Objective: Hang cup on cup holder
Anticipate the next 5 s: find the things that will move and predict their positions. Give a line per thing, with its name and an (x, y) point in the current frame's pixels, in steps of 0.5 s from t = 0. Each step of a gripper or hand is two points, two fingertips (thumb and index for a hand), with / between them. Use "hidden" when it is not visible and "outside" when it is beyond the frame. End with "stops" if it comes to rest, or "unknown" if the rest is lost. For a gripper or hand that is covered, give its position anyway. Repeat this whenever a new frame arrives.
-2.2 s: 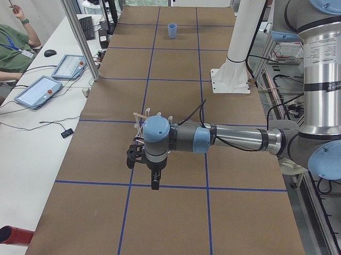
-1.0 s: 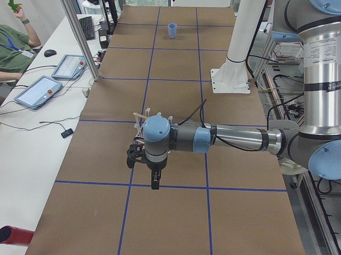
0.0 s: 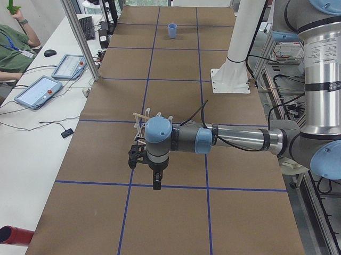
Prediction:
light blue cup: (172, 31) (172, 31) (172, 31) (172, 31) (172, 31) (172, 31) (172, 31) (172, 31) (171, 28) (169, 24) (169, 20)
green-handled stick: (17, 18) (17, 19) (16, 19) (13, 21) (10, 20) (8, 19) (11, 18) (14, 17) (13, 17) (9, 17) (9, 16)
human hand: (11, 12)/(16, 9) (11, 13)/(15, 10) (10, 14)/(15, 11) (8, 15)/(13, 12) (7, 14)/(12, 12) (6, 13)/(10, 10) (9, 13)/(13, 10) (12, 13)/(17, 10) (10, 13)/(15, 11) (5, 13)/(10, 11) (6, 13)/(9, 10)
robot's left gripper: (157, 186)/(159, 167) (146, 176)/(150, 157) (143, 172)/(148, 154) (144, 172)/(148, 154) (144, 173)/(148, 155) (144, 173)/(148, 155) (144, 172)/(148, 154) (144, 172)/(148, 154) (143, 171)/(148, 153) (139, 165)/(144, 148) (130, 131)/(134, 115)
robot's right gripper: (172, 3)/outside (171, 5)/(170, 2) (171, 13)/(169, 10) (172, 20)/(170, 17) (170, 23)/(168, 20) (172, 26)/(170, 23) (173, 28)/(171, 25) (173, 29)/(171, 27) (171, 27)/(171, 27) (168, 21)/(168, 21) (164, 17)/(164, 17)

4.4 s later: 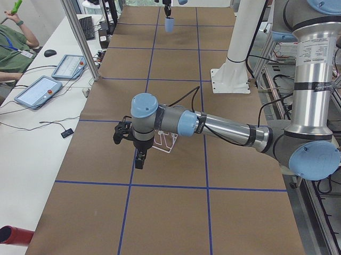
light blue cup: (169, 24) (169, 21) (169, 17) (169, 13) (173, 12) (177, 11) (179, 10) (181, 11) (183, 11) stops
green-handled stick: (9, 18) (9, 16) (9, 15) (10, 14) (14, 15) (19, 17) (16, 18) (15, 19) stops
human hand: (5, 13)/(10, 11) (6, 13)/(9, 10) (7, 13)/(8, 10) (7, 13)/(7, 9) (11, 13)/(13, 9) (14, 12)/(18, 9) (11, 13)/(16, 9) (11, 13)/(15, 10) stops
robot's left gripper: (140, 167)/(145, 149) (130, 138)/(134, 122) (136, 98)/(138, 82) (152, 65)/(152, 48) (166, 49)/(166, 33) (179, 37)/(178, 21) (186, 30)/(185, 15) (188, 28)/(187, 13) (186, 23)/(186, 8) stops
robot's right gripper: (169, 22)/(169, 22) (165, 18)/(164, 18) (166, 15)/(166, 15) (171, 13)/(171, 13) (176, 13)/(176, 13) (180, 14)/(179, 15) (180, 14)/(180, 14) (182, 15)/(182, 15) (185, 16)/(185, 17) stops

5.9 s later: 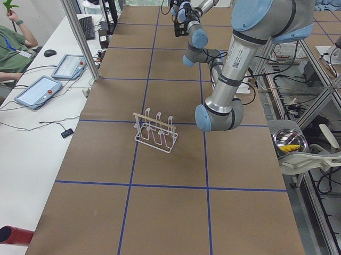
light blue cup: (184, 11) (185, 11) (186, 10) (183, 11) (178, 11) (168, 20) (154, 35) (140, 50) (135, 64) (137, 77) (139, 91)
human hand: (7, 14)/(11, 11) (6, 14)/(10, 11) (5, 14)/(9, 11) (4, 15)/(8, 12) (2, 16)/(6, 13) stops
robot's left gripper: (186, 21)/(185, 6) (185, 21)/(185, 6) (185, 20)/(184, 7) (186, 19)/(184, 8) (179, 19)/(178, 7) (168, 26)/(167, 14) (153, 40)/(153, 28) (137, 55)/(138, 43) (131, 68)/(133, 58) (135, 88)/(138, 78) (136, 96)/(138, 87)
robot's right gripper: (186, 16)/(186, 16) (187, 15)/(187, 15) (187, 15)/(187, 16) (190, 11)/(187, 21) (181, 9)/(178, 21) (164, 9)/(162, 18) (148, 12)/(147, 13) (149, 11)/(148, 9) (156, 10)/(155, 6) (162, 8)/(161, 3) (162, 8)/(161, 4)

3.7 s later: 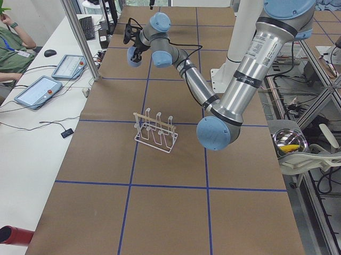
light blue cup: (134, 56) (136, 70) (138, 84) (140, 97) (143, 101) (146, 105) (148, 110) (149, 112) (149, 115) (150, 116) hidden
robot's left gripper: (132, 60)/(134, 49) (132, 78)/(135, 68) (136, 92)/(139, 83) (137, 98)/(139, 89) (140, 101)/(142, 93) (142, 106)/(144, 97) (145, 111)/(146, 103) (145, 113)/(147, 104) (145, 112)/(147, 101) (138, 131)/(144, 119) (135, 172)/(140, 155)
robot's right gripper: (152, 11)/(151, 8) (160, 9)/(158, 4) (162, 8)/(161, 4) (161, 8)/(160, 4) (161, 8)/(160, 4) (161, 8)/(160, 4) (161, 8)/(160, 4) (161, 8)/(160, 4) (161, 8)/(160, 3) (162, 6)/(162, 2) (164, 5)/(164, 1)

